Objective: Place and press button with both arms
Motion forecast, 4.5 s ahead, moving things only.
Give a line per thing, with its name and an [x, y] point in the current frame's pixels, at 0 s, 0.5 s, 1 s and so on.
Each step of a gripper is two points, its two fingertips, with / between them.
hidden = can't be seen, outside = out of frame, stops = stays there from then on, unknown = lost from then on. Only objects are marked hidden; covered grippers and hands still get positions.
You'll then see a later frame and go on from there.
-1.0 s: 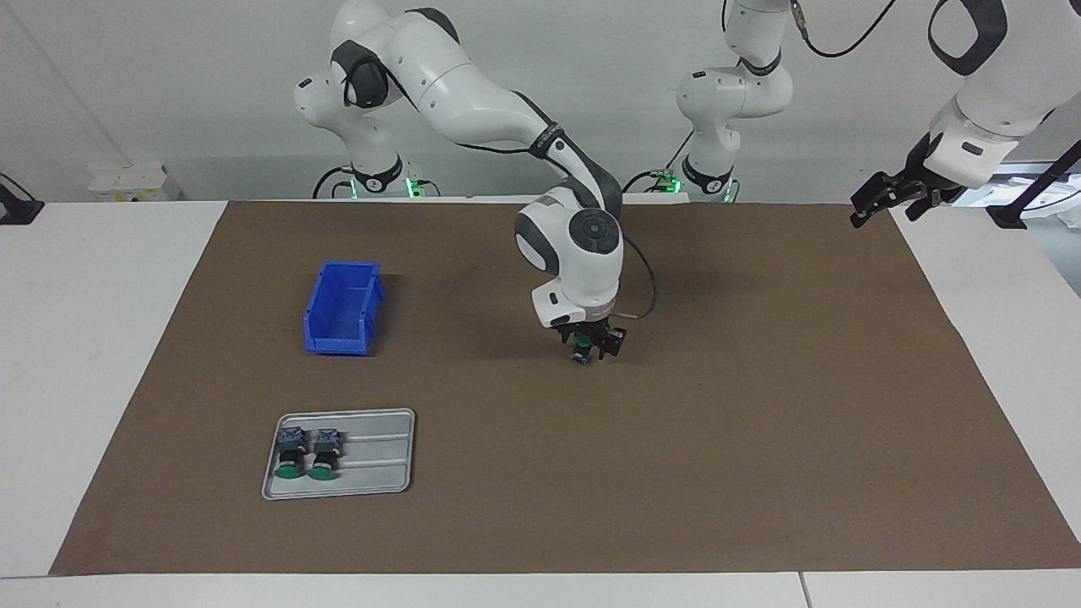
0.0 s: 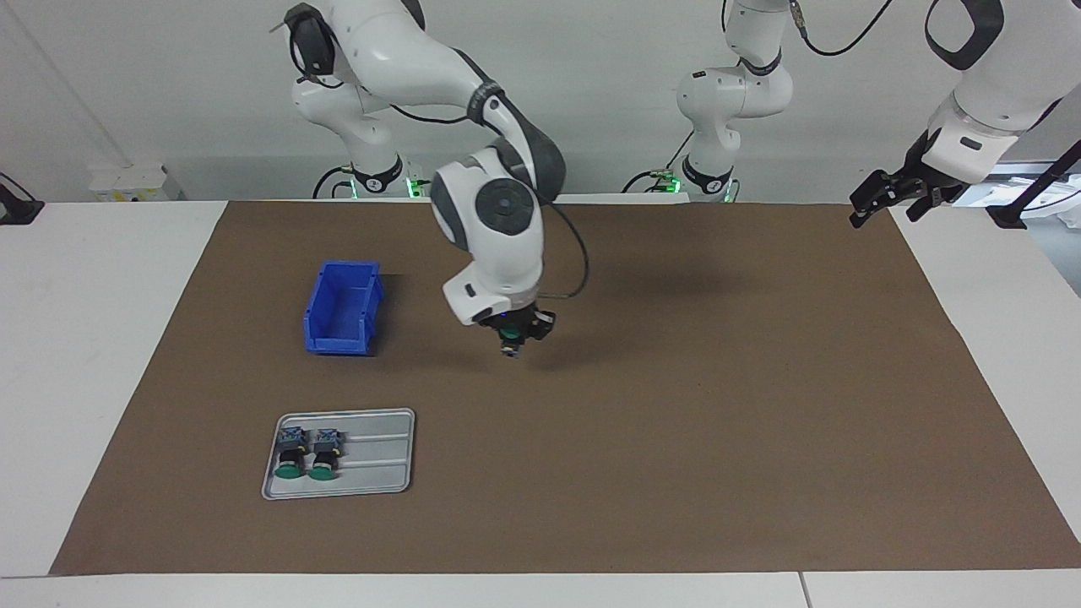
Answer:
green push button: [510, 343] [364, 290] [337, 297] [340, 304] [343, 311] stops
robot's left gripper: [859, 221]/[913, 214] [849, 218]/[904, 213] [848, 216]/[903, 211] [849, 215]/[904, 209] [848, 212]/[903, 207] [847, 212]/[902, 206] stops
robot's right gripper: [500, 335]/[518, 340] [355, 284]/[375, 284] [330, 293]/[347, 292] [337, 305]/[354, 304] [338, 308]/[355, 307] [333, 308]/[357, 306] [317, 298]/[353, 296] [240, 248]/[298, 246] [199, 221]/[263, 222] [197, 226]/[262, 227]

